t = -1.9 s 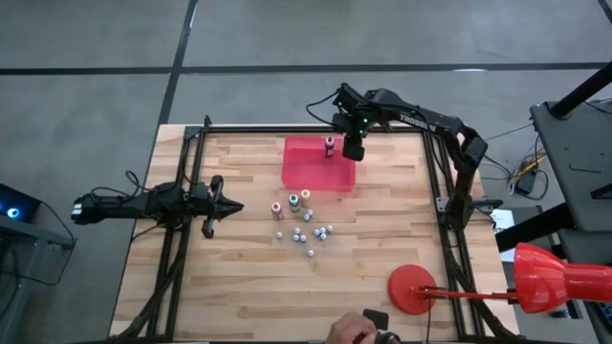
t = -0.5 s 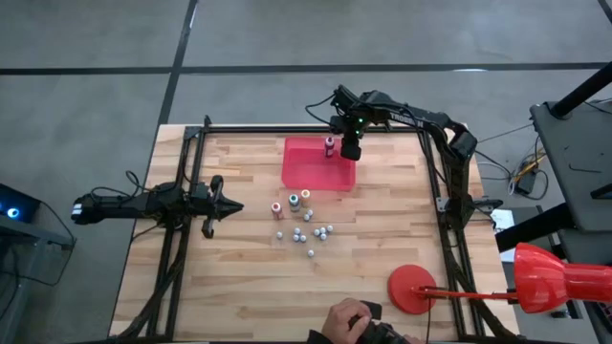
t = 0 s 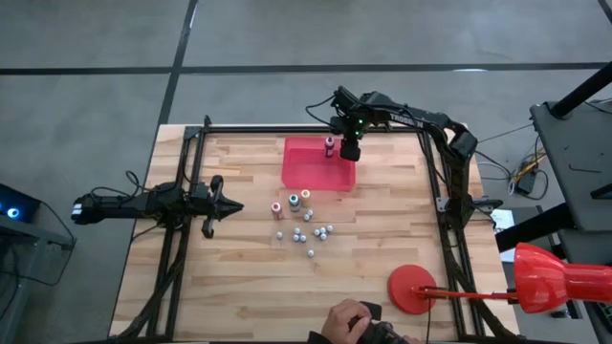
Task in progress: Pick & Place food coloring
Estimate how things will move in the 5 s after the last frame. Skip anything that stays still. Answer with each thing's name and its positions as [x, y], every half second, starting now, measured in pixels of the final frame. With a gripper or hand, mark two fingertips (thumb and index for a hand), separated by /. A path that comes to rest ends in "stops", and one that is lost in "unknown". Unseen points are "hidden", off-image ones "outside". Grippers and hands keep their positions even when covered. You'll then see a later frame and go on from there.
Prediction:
human hand: [364, 323]/[370, 314] [372, 329]/[377, 319] [366, 342]/[379, 342] outside outside outside outside outside outside outside outside
robot's right gripper: [342, 149]/[343, 143] [345, 146]/[346, 138] [345, 149]/[346, 139] [337, 168]/[336, 158] [335, 188]/[332, 177] [335, 214]/[331, 203] [333, 224]/[329, 214] [333, 229]/[329, 219] [332, 231]/[328, 221] stops

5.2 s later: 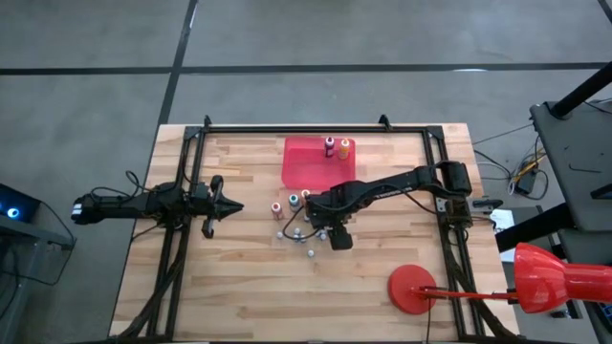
robot's right gripper: [330, 234]/[328, 224] [329, 233]/[328, 225] [329, 230]/[328, 228] [331, 221]/[331, 218] [332, 191]/[331, 188] [336, 166]/[335, 163] [341, 156]/[340, 153] [341, 154]/[339, 152] [333, 161]/[332, 158] [327, 167]/[325, 165] [318, 166]/[316, 164]

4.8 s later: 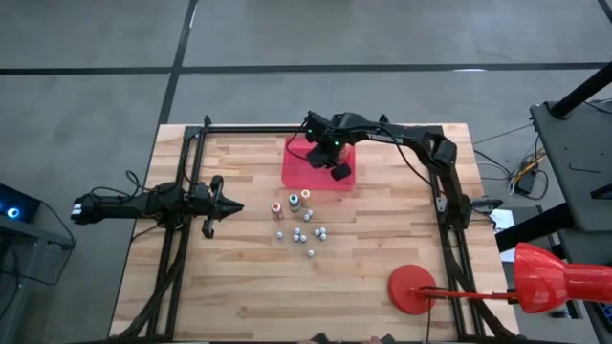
robot's right gripper: [320, 166]/[319, 164] [320, 172]/[318, 169] [323, 174]/[321, 172] [321, 177]/[319, 175] [320, 181]/[318, 179] [323, 184]/[321, 182] [323, 184]/[321, 182] [324, 185]/[320, 181] [324, 183]/[321, 179] stops

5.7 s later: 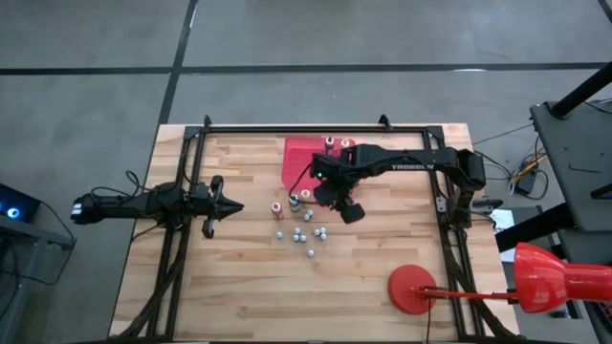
robot's right gripper: [331, 209]/[327, 203] [333, 229]/[329, 223] [332, 244]/[327, 237] [326, 245]/[321, 238] stops

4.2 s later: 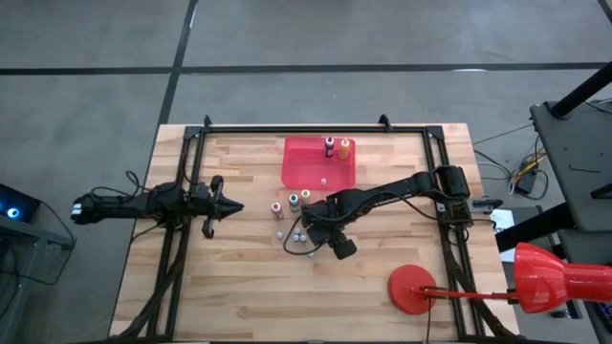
robot's right gripper: [327, 243]/[322, 235] [327, 243]/[322, 236] [325, 242]/[321, 236] [324, 241]/[322, 238] [324, 241]/[323, 238] [327, 238]/[326, 235] [332, 217]/[331, 215] [330, 187]/[330, 184] [334, 169]/[333, 167] [332, 168]/[331, 165] [330, 161]/[329, 159]

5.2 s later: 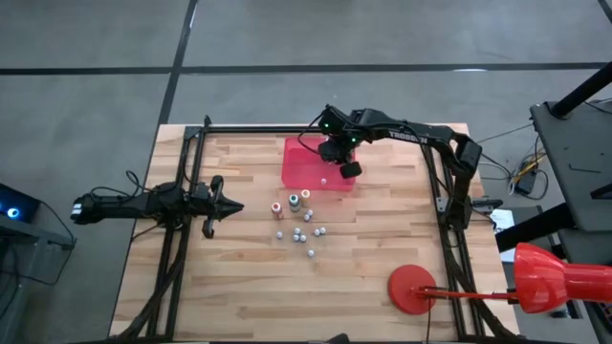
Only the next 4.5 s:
robot's right gripper: [330, 161]/[329, 159] [330, 169]/[329, 167] [328, 176]/[327, 174] [329, 179]/[327, 177] [326, 178]/[324, 176] [325, 178]/[324, 176] [325, 178]/[324, 176] [326, 179]/[323, 176] [326, 179]/[323, 174] [325, 174]/[322, 169]

